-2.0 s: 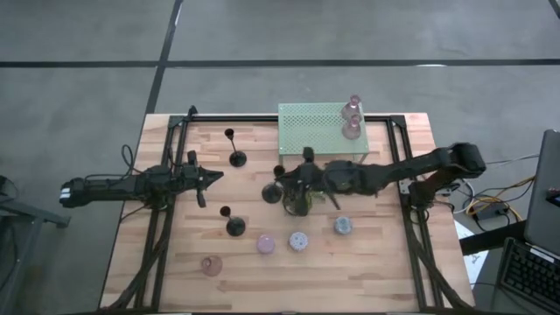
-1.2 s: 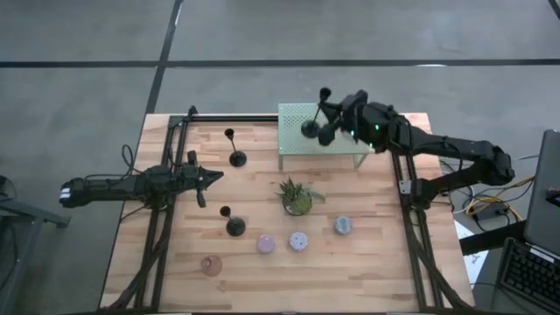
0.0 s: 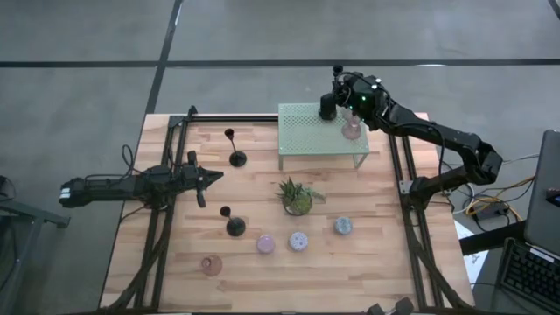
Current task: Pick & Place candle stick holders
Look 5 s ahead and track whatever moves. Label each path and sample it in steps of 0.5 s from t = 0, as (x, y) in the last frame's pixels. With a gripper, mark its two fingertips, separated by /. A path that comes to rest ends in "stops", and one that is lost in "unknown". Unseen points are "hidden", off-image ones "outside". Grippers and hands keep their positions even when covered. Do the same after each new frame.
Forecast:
black candlestick holder: (233, 222) (233, 222) (233, 222) (233, 222) (233, 222) (233, 222) (233, 222) (233, 222) (233, 222) (234, 219) (246, 203)
robot's right gripper: (334, 82)/(334, 82) (334, 83)/(335, 83) (332, 83)/(337, 81) (333, 84)/(341, 79) (304, 133)/(309, 124) (266, 201)/(266, 191) (238, 221)/(237, 210) (229, 224)/(228, 211) (226, 221)/(225, 212) (226, 214)/(226, 213) (234, 203)/(234, 203)

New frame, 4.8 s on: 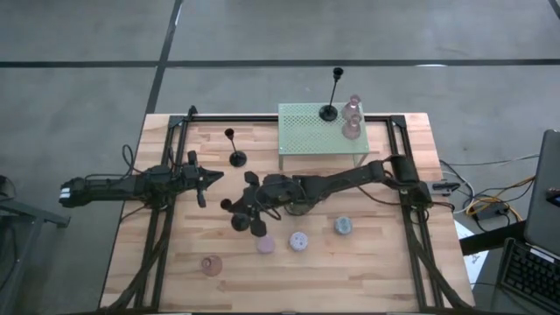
black candlestick holder: (235, 216) (262, 184) (298, 150) (334, 116) stops
robot's right gripper: (229, 209)/(229, 209) (259, 178)/(259, 178) (317, 121)/(317, 120) (337, 105)/(337, 105) (340, 103)/(340, 103) (337, 104)/(337, 104) (333, 103)/(333, 102) (333, 102)/(333, 102) (333, 102)/(334, 102) (333, 103)/(335, 102) (331, 106)/(338, 101)

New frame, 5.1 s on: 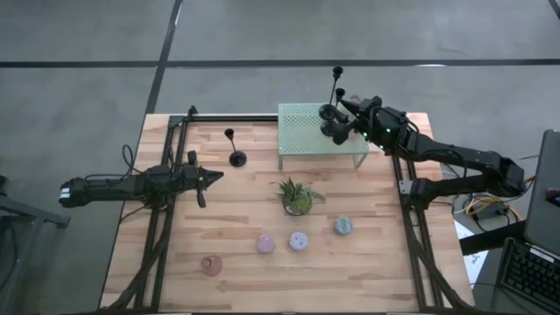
black candlestick holder: (235, 151) (235, 151) (235, 151) (235, 151) (235, 151) (235, 151) (235, 151) (235, 151) (235, 151) (237, 150) (255, 143)
robot's left gripper: (224, 174)/(224, 175) (224, 174)/(224, 175) (224, 174)/(224, 175) (224, 174)/(224, 175) (223, 171)/(224, 172) (215, 151)/(215, 152) (218, 152)/(225, 157) (227, 139)/(238, 145) (231, 135)/(239, 138) (237, 134)/(239, 134) (257, 123)/(258, 124)
robot's right gripper: (332, 108)/(340, 102) (340, 117)/(348, 110) (330, 150)/(335, 141) (319, 194)/(319, 194) (332, 206)/(332, 206) (342, 206)/(342, 206) stops

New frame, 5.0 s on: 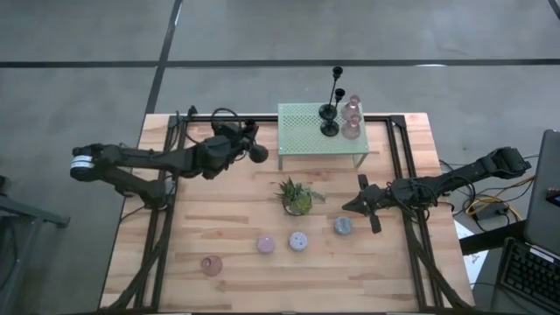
black candlestick holder: (255, 143) (272, 145) (288, 148) (304, 151) (305, 154) (310, 159) (320, 154) (333, 142) (337, 135) (339, 133) (339, 131)
robot's left gripper: (257, 123)/(258, 124) (274, 121)/(275, 122) (299, 126)/(300, 127) (308, 131)/(309, 132) (308, 132)/(309, 134) (313, 138)/(314, 140) (319, 133)/(320, 135) (340, 119)/(341, 120) (341, 115)/(343, 117) (342, 113)/(344, 114) (341, 109)/(342, 111)

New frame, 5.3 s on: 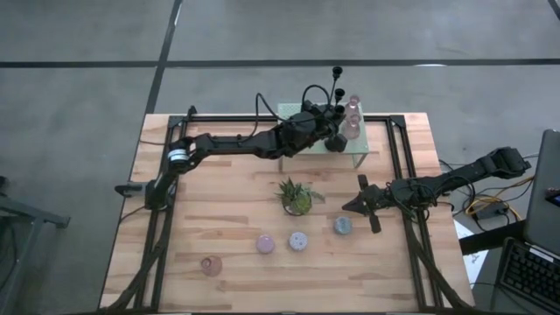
robot's left gripper: (341, 110)/(342, 111) (341, 110)/(343, 112) (339, 107)/(344, 111) (338, 107)/(345, 114) (337, 106)/(345, 113) (336, 111)/(343, 118) (329, 121)/(336, 129) (326, 134)/(332, 142) (328, 147)/(334, 156) (327, 156)/(333, 165) (328, 164)/(333, 173)

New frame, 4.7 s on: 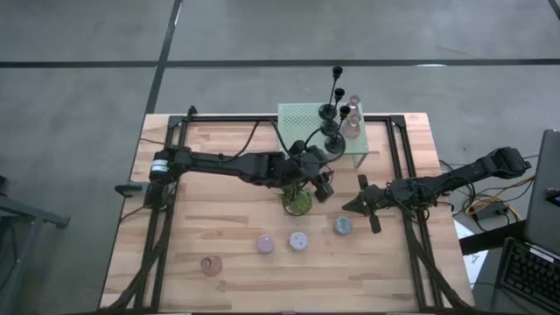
robot's left gripper: (327, 160)/(333, 170) (328, 165)/(334, 174) (326, 175)/(331, 184) (322, 183)/(327, 192) (321, 183)/(327, 192) (321, 184)/(327, 192) (320, 185)/(326, 193) (321, 185)/(326, 193) (321, 185)/(326, 193) (321, 185)/(327, 194) (326, 198)/(330, 207)

